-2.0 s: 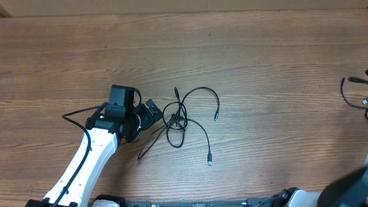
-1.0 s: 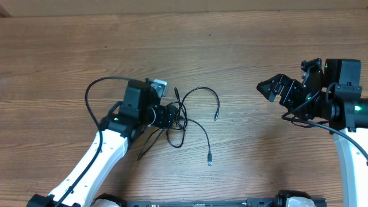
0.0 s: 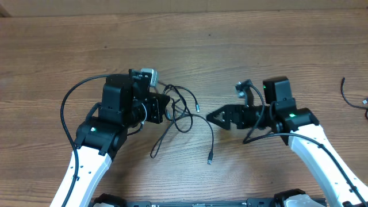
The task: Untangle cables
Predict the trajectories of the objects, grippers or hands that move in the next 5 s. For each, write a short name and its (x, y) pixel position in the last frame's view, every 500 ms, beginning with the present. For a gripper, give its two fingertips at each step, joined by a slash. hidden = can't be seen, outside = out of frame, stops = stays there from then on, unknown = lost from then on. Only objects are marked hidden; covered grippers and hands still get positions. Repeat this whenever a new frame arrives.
long black cable with small plugs: (180, 106) (183, 111) (188, 109) (190, 112) (191, 120) (198, 125) (194, 117) (199, 116) (203, 124) (209, 110) (221, 107)
black cable with silver USB plug: (180, 126) (183, 127) (185, 128) (187, 131) (192, 139) (199, 148) (204, 139) (198, 137) (197, 134) (193, 129) (186, 127)
robot's left gripper: (168, 98)/(168, 98) (175, 104)/(175, 104) (183, 100)/(183, 100) (172, 100)/(172, 100) (168, 102)/(168, 102) (149, 66)/(149, 66) (136, 81)/(142, 76) (174, 104)/(192, 111) (182, 110)/(202, 116) (177, 110)/(199, 108) (144, 118)/(168, 115)
robot's right gripper: (207, 117)/(221, 115) (187, 122)/(198, 118) (213, 125)/(213, 125) (206, 122)/(219, 126) (196, 127)/(203, 134) (236, 150)/(236, 150) (227, 123)/(227, 123) (207, 104)/(207, 104) (211, 105)/(211, 105) (209, 98)/(209, 98) (288, 61)/(288, 61)

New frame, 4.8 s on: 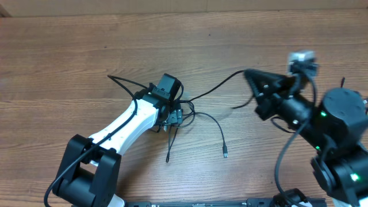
long black cable with small plugs: (216, 97) (229, 122) (231, 132) (230, 131) (225, 124) (223, 119) (234, 115) (244, 108) (254, 90) (290, 77) (318, 65)
black cable with silver USB plug: (189, 128) (181, 127) (179, 124) (181, 120) (185, 113) (189, 111) (181, 115) (183, 115) (187, 117) (177, 118) (173, 118)
robot's left gripper: (151, 120)/(174, 117) (127, 119)/(151, 115) (137, 120)/(137, 120) (161, 90)/(161, 90) (172, 79)/(172, 79) (180, 82)/(180, 82) (143, 90)/(143, 90) (150, 92)/(150, 92) (176, 100)/(177, 100) (111, 107)/(111, 106) (119, 106)/(119, 106)
robot's right gripper: (248, 72)/(248, 72) (343, 64)/(343, 64) (277, 75)/(286, 79) (224, 106)/(239, 108) (184, 119)/(188, 108) (173, 106)/(175, 104) (225, 99)/(225, 99) (229, 85)/(229, 85) (247, 56)/(247, 56) (348, 37)/(348, 37) outside

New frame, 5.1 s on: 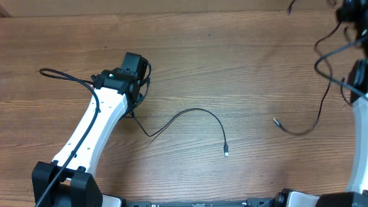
long black cable with small plugs: (320, 60) (308, 10) (323, 33) stops
black cable with silver USB plug: (173, 118) (173, 118) (173, 118) (183, 113) (183, 118) (173, 117) (169, 117) (169, 117) (170, 116) (171, 115) (195, 99)
robot's left gripper: (120, 107)/(120, 106) (122, 105)/(122, 105) (125, 103)/(125, 103) (181, 83)/(183, 82) (162, 112)/(191, 110) (144, 131)/(174, 131) (134, 71)/(169, 67) (49, 116)/(81, 86) (36, 130)/(70, 98) stops
robot's right gripper: outside outside (319, 5)/(331, 10) outside outside/(355, 6) (278, 29)/(303, 46) (277, 43)/(304, 60) (188, 90)/(211, 90) (128, 146)/(147, 130) (132, 133)/(137, 128) (181, 89)/(181, 89)

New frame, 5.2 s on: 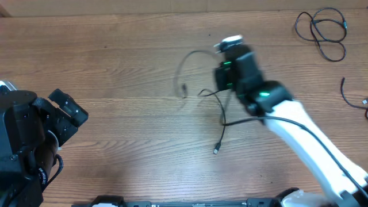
black cable with silver USB plug: (207, 90) (280, 80) (318, 68) (342, 47) (321, 55) (304, 70) (303, 69) (306, 65) stops
robot's right gripper: (227, 64)/(227, 64) (324, 53)/(324, 53) outside outside (356, 31)/(356, 31) (332, 70)/(355, 80) (329, 68)/(358, 83) (326, 74)/(356, 93) (312, 103)/(343, 123) (303, 105)/(333, 120) (292, 127)/(327, 129)

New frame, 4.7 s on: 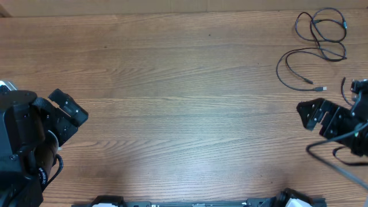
robot's right gripper: (300, 109)/(330, 121) (287, 138)/(326, 135) (285, 134)/(329, 112) (268, 123)/(304, 106) (266, 120)/(298, 108) (261, 119)/(292, 107) (261, 117)/(291, 108) (264, 115)/(293, 109) (263, 116)/(292, 114) (264, 117)/(294, 114) (265, 116)/(296, 114)

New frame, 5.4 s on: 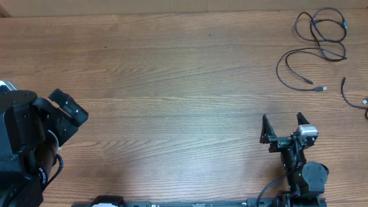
robot's left gripper: (36, 130)/(70, 98) (36, 130)/(70, 98) (36, 130)/(70, 98) (36, 130)/(70, 98) (29, 141)/(62, 108) outside/(30, 180) (44, 200)/(58, 177) (79, 141)/(98, 125) (90, 131)/(111, 119) (92, 125)/(120, 119) (92, 125)/(121, 119)

